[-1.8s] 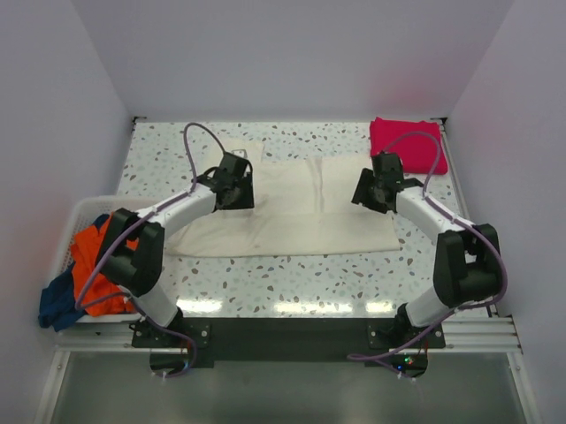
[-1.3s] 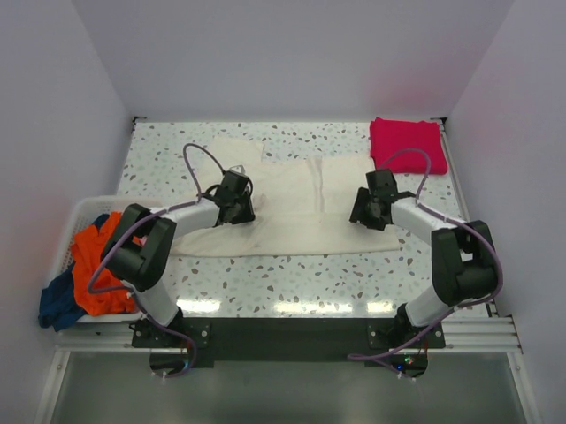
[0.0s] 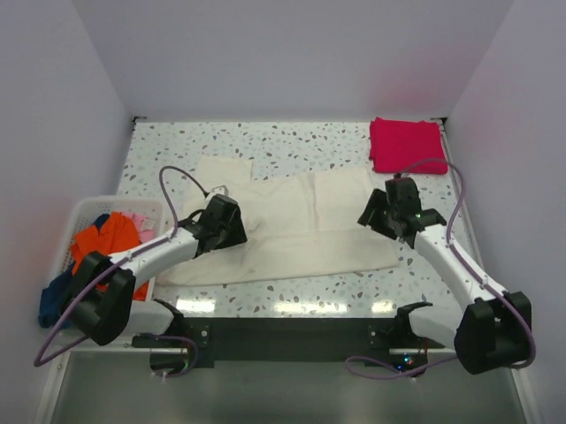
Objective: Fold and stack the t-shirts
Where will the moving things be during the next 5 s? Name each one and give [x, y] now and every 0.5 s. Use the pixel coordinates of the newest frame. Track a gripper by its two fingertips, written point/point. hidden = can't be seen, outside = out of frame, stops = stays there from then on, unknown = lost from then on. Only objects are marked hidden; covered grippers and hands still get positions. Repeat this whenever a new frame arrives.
cream t-shirt: [279, 227] [279, 227] [279, 227] [279, 227] [279, 227] [279, 227] [279, 227] [279, 227] [279, 226] [279, 211] [279, 205]
robot's left gripper: [230, 240]/[245, 236] [207, 147]/[224, 142] [200, 159]/[214, 157] [198, 159]/[212, 157] [200, 157]/[211, 156] [204, 155]/[204, 155] [206, 155]/[206, 155] [206, 155]/[206, 155] [205, 149]/[205, 149] [204, 131]/[204, 131] [204, 121]/[204, 121]
robot's right gripper: [359, 221]/[376, 229] [341, 169]/[356, 172] [338, 163]/[352, 164] [339, 163]/[353, 164] [346, 164]/[360, 165] [357, 169]/[371, 170] [357, 167]/[370, 168] [359, 167]/[364, 168] [362, 167]/[362, 167] [368, 165]/[368, 165] [373, 160]/[373, 160]

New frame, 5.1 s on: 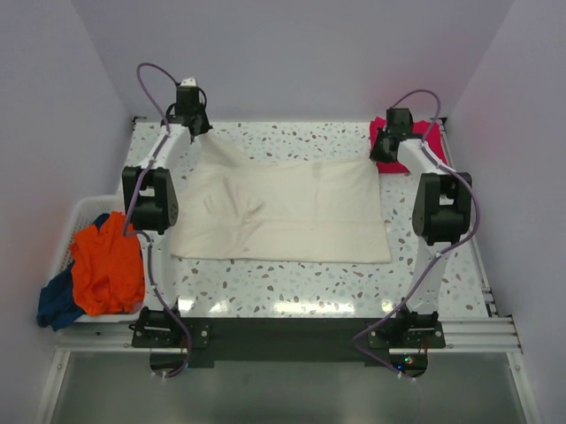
cream t-shirt: [279, 205] [277, 212] [277, 219] [278, 225] stops
robot's left gripper: [203, 127]/[203, 127] [192, 141]/[192, 141] [189, 163]/[189, 163] [185, 181]/[185, 181] [185, 201]/[185, 201] [186, 213]/[186, 213] [188, 213]/[188, 213] [189, 213]/[189, 213] [190, 212]/[190, 212] [189, 203]/[189, 203] [186, 196]/[186, 196]
robot's right gripper: [374, 159]/[374, 159] [379, 172]/[379, 172] [385, 191]/[385, 191] [386, 199]/[386, 199] [382, 208]/[386, 210] [380, 208]/[387, 212] [378, 213]/[385, 217] [376, 219]/[385, 225] [377, 222]/[380, 224] [380, 215]/[380, 216] [391, 211]/[391, 211]

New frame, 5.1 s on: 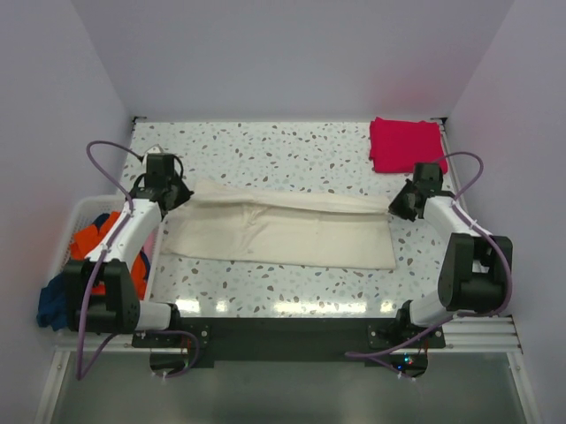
cream t-shirt: [279, 227] [279, 228] [279, 228] [279, 229] [279, 230] [280, 228] [288, 221] [294, 218] [294, 218] [285, 214] [262, 209]
robot's left gripper: [186, 196]/[186, 196] [187, 218]/[187, 218] [187, 228]/[192, 224] [197, 208]/[205, 203] [213, 210]/[219, 206] [226, 176]/[234, 171] [256, 151]/[272, 146] [240, 146]/[251, 141] [232, 182]/[236, 180] [226, 162]/[231, 160] [224, 148]/[242, 140]
robot's right gripper: [392, 211]/[392, 211] [391, 219]/[391, 219] [387, 221]/[396, 227] [366, 200]/[377, 205] [361, 212]/[372, 217] [354, 238]/[363, 245] [324, 248]/[336, 253] [321, 226]/[341, 223] [324, 238]/[343, 234] [300, 258]/[319, 252] [247, 244]/[268, 241]

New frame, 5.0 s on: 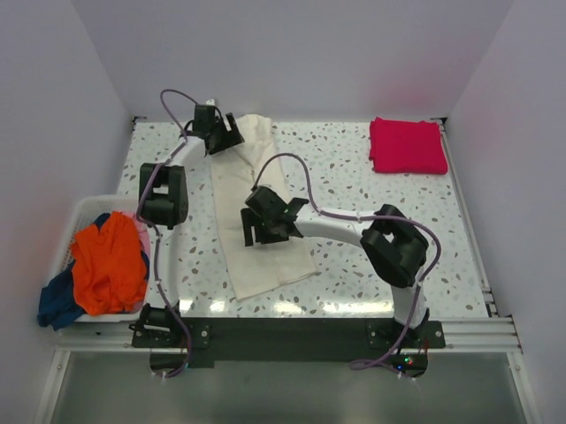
cream t-shirt: [260, 208] [258, 208] [258, 208] [258, 208] [258, 208] [258, 208] [260, 213] [266, 219] stops
robot's left gripper: [225, 147]/[243, 140] [215, 147]/[230, 139] [209, 242]/[220, 235] [220, 283]/[231, 278] [224, 290]/[236, 286] [233, 294]/[241, 291] [241, 298]/[241, 298] [239, 302]/[239, 302] [250, 292]/[250, 292] [252, 308]/[252, 308] [255, 304]/[255, 304]
robot's right gripper: [247, 243]/[269, 240] [299, 213]/[320, 214] [307, 247]/[324, 246] [310, 260]/[324, 259] [307, 263]/[317, 263] [307, 269]/[314, 269] [314, 281]/[314, 281] [324, 295]/[324, 295] [315, 273]/[315, 273] [321, 283]/[321, 283] [323, 286]/[323, 286]

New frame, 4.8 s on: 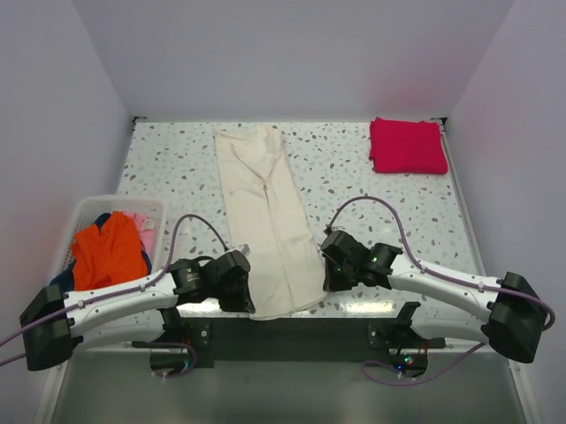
cream t-shirt: [268, 223] [266, 210] [264, 196] [263, 191] stops
robot's left gripper: [253, 310]/[253, 310] [257, 272]/[257, 272] [248, 229]/[248, 229] [239, 210]/[239, 210] [235, 196]/[235, 196] [230, 197]/[230, 197] [229, 196]/[229, 196] [219, 196]/[235, 188] [247, 189]/[254, 186] [252, 204]/[258, 202] [257, 196]/[264, 194]
robot's right gripper: [325, 288]/[325, 288] [299, 255]/[299, 255] [292, 216]/[292, 216] [292, 191]/[292, 191] [292, 181]/[292, 181] [296, 183]/[296, 183] [297, 183]/[297, 183] [289, 180]/[303, 181] [294, 195]/[308, 196] [301, 228]/[312, 228] [298, 187]/[308, 188]

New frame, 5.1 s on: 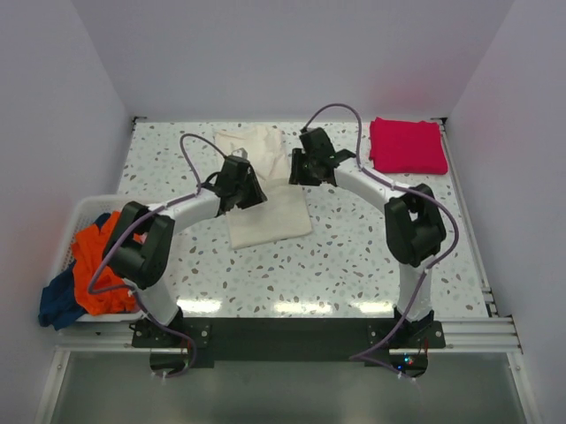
cream t-shirt: [262, 187] [270, 199] [281, 214] [287, 225] [287, 230] stops
robot's left gripper: [258, 200]/[265, 198] [243, 213]/[251, 210] [258, 230]/[266, 228] [257, 258]/[267, 256] [282, 233]/[291, 233] [271, 232]/[278, 232] [255, 220]/[262, 219] [252, 223]/[260, 221] [250, 225]/[257, 224] [249, 225]/[261, 222] [262, 185]/[278, 184]
robot's right gripper: [290, 182]/[300, 183] [279, 206]/[293, 205] [297, 231]/[313, 229] [303, 266]/[321, 264] [320, 222]/[331, 223] [305, 213]/[316, 214] [295, 210]/[304, 211] [286, 209]/[287, 209] [267, 224]/[267, 224] [265, 216]/[277, 215] [305, 171]/[317, 174]

